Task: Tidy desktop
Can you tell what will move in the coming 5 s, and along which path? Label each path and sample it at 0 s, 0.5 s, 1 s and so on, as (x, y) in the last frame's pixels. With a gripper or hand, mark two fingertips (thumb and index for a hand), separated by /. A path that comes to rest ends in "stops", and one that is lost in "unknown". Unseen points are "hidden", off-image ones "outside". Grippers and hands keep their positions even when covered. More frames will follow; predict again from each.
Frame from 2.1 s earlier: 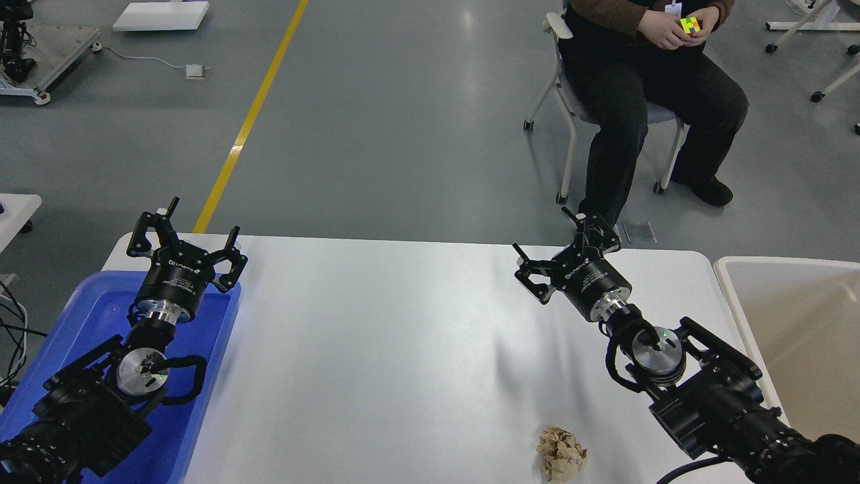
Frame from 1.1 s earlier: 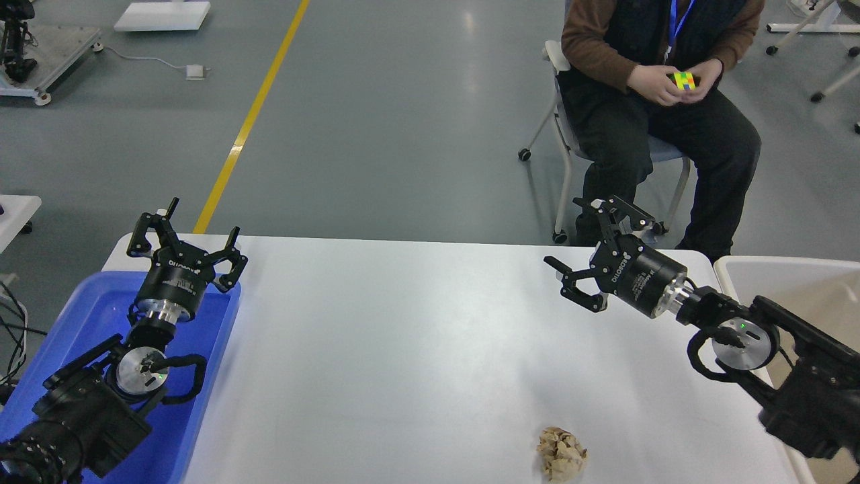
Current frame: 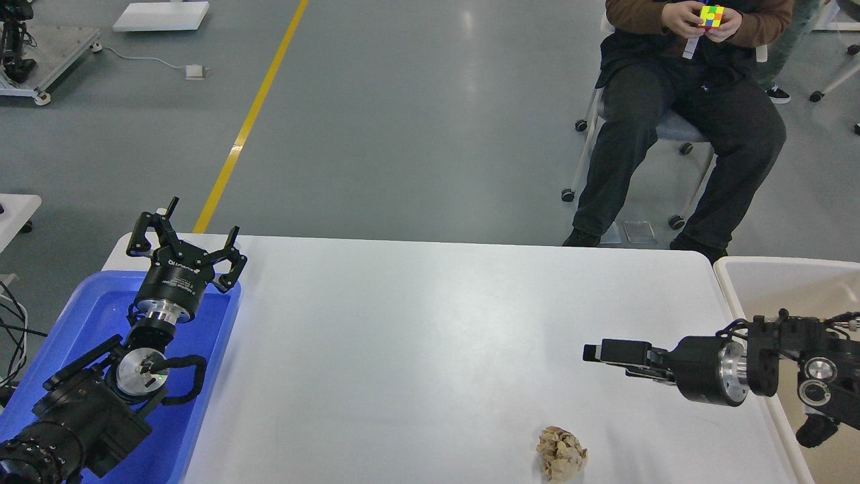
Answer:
multicoloured puzzle cube: (711, 16) (737, 13) (752, 9) (761, 7) (758, 9) (758, 9) (757, 13) stops
grey wheeled chair: (650, 113) (660, 108) (667, 106) stops
hand on the left: (701, 8)/(705, 21) (724, 5)/(729, 19) (738, 3)/(745, 18) (748, 3)/(754, 17) (746, 3)/(752, 17) (746, 3)/(752, 16) (744, 5)/(751, 17) (748, 7)/(751, 18) stops
hand on the right: (723, 12)/(716, 27) (750, 7)/(743, 23) (766, 4)/(760, 19) (776, 3)/(769, 17) (771, 6)/(766, 20) (771, 8)/(765, 20) (771, 6)/(765, 19) (772, 9)/(766, 24) stops
robot's right gripper: (582, 342)/(619, 357) (622, 395)/(668, 398) (598, 371)/(644, 382) (562, 326)/(611, 334) (582, 327)/(632, 350) (545, 337)/(595, 365) (539, 384)/(593, 399) (535, 419)/(590, 428) (531, 426)/(584, 434) (529, 431)/(581, 439) (525, 433)/(570, 439)

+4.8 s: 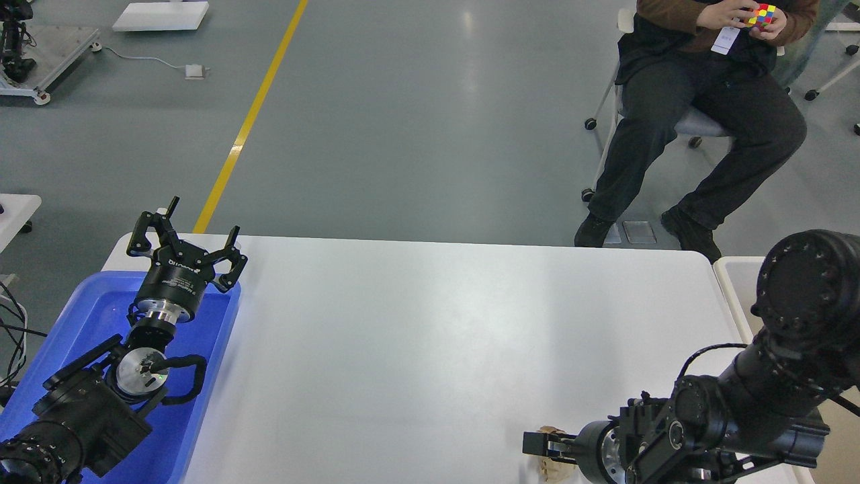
crumpled brown paper ball: (558, 453) (546, 454) (537, 453) (527, 451) (551, 393) (582, 319) hidden hidden hidden (840, 363) hidden
robot's right gripper: (525, 432)/(574, 439) (519, 433)/(563, 439) (515, 438)/(548, 443) (528, 442)/(528, 442) (545, 401)/(545, 401) (616, 232)/(616, 232) (781, 119)/(781, 119) outside outside outside/(845, 396) outside/(853, 390)

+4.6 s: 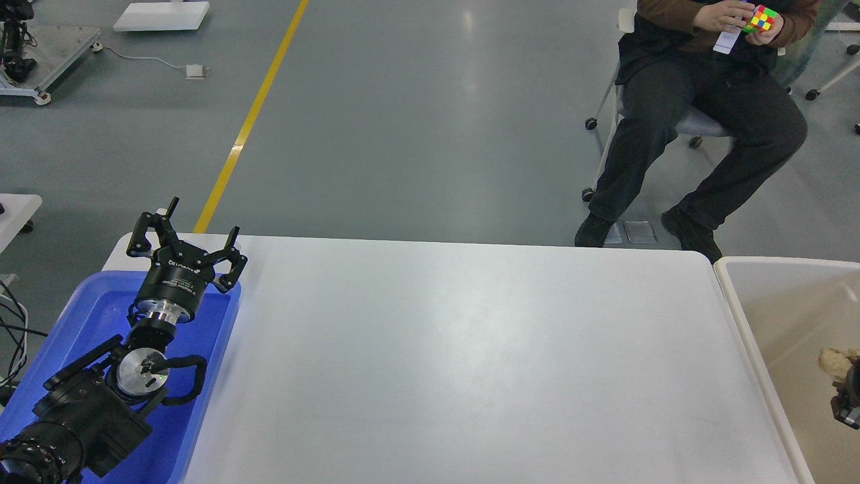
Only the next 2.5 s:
robot's right gripper: outside/(847, 398) outside/(848, 381) (811, 192)/(767, 236) (688, 92)/(636, 133) (581, 146)/(536, 180) unknown

